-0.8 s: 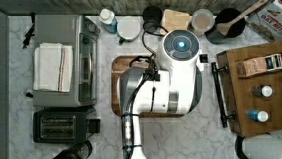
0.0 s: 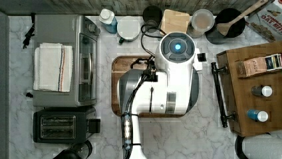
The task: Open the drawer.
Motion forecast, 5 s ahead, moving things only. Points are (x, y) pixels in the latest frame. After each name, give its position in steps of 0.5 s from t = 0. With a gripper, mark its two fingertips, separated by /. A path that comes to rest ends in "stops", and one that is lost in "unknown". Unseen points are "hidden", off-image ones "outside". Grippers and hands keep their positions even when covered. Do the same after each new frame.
gripper: (177, 79)/(159, 66) (179, 88)/(158, 84) (186, 89)/(165, 90) (212, 91)/(191, 92) (227, 99)/(206, 101) (227, 95)/(206, 97) (221, 96)/(202, 100) (225, 98)/(206, 101) (229, 90)/(210, 95) (234, 86)/(214, 90) (233, 85)/(213, 89)

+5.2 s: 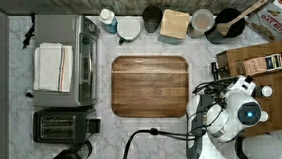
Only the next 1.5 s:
gripper: (232, 85)/(212, 88) (229, 88)/(210, 90) (223, 91)/(205, 94) (219, 92)/(201, 96)

